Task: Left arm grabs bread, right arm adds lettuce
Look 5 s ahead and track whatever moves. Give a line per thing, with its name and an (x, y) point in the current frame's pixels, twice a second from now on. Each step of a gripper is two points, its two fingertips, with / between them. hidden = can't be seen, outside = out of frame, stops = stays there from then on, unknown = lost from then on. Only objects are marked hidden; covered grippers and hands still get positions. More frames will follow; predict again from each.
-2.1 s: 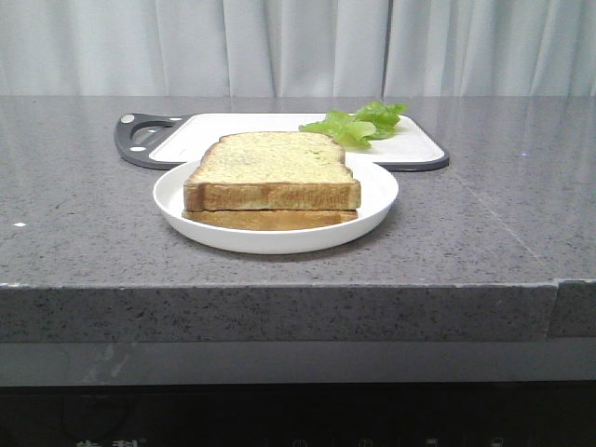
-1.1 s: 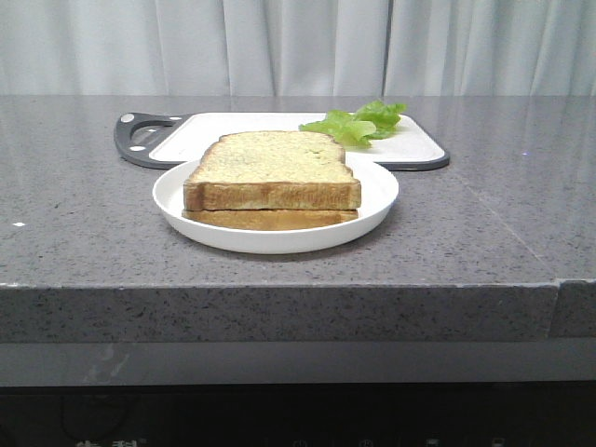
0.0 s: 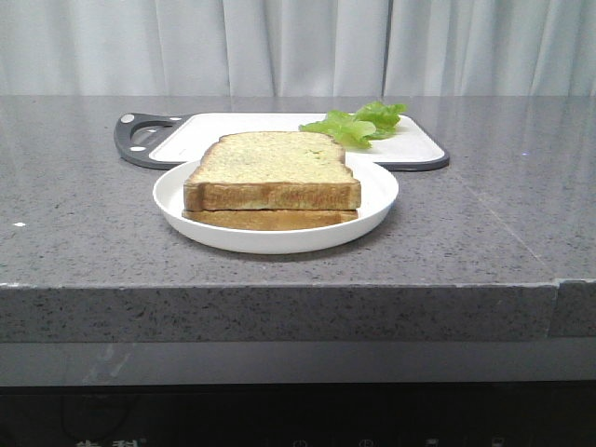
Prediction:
slice of bread: (272, 170) (272, 170) (272, 170) (272, 170) (272, 170) (265, 161) (226, 105) (114, 69) (59, 77) stops
robot's left gripper: outside outside outside/(44, 91) (177, 157)/(216, 138) (211, 190)/(235, 177) (223, 178)/(228, 175) (182, 56)/(187, 52) outside outside stops
robot's right gripper: outside outside outside outside outside outside outside outside (591, 39)/outside (416, 44)/(457, 72) (373, 91)/(405, 115)

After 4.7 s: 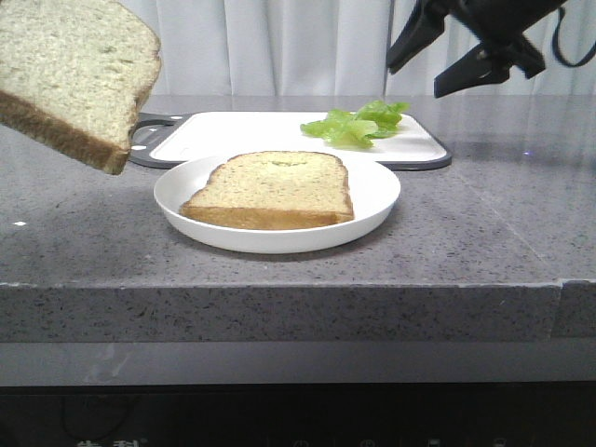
slice of bread: (61, 80) (61, 80) (61, 80) (60, 78) (59, 76) (59, 74) (59, 71) (59, 69) (104, 58) (165, 44) (225, 88)
green lettuce leaf: (355, 125) (352, 123) (351, 127) (365, 70) (380, 13) (318, 73) (275, 107) (266, 133) (277, 152) (288, 166) (290, 174)
robot's left gripper: outside outside outside outside outside outside outside outside outside outside (190, 73)/(193, 67)
robot's right gripper: (393, 64)/(430, 90) (363, 97)/(393, 122) (360, 104)/(371, 114) (365, 78)/(366, 79) outside outside (312, 60)/(313, 62) (298, 77)/(300, 79) (324, 81)/(357, 124) (403, 0)/(442, 46) outside/(478, 12)

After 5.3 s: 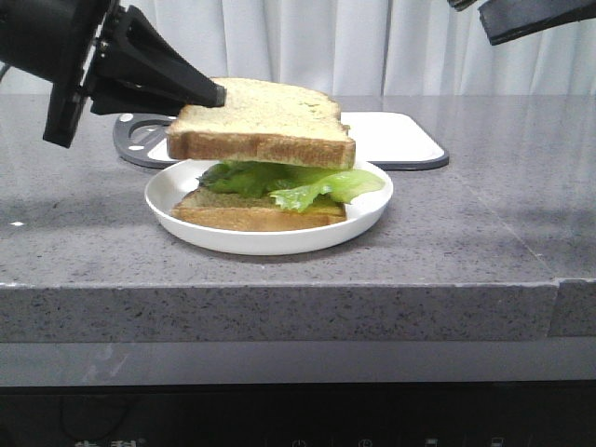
slice of bread: (262, 124) (265, 138) (268, 151) stops
robot's left gripper: (209, 112)/(211, 107) (200, 140)/(218, 100) (33, 117)/(68, 76) outside outside outside outside outside outside stops
robot's right gripper: outside/(479, 18) outside/(483, 21) outside outside outside outside outside outside outside outside outside

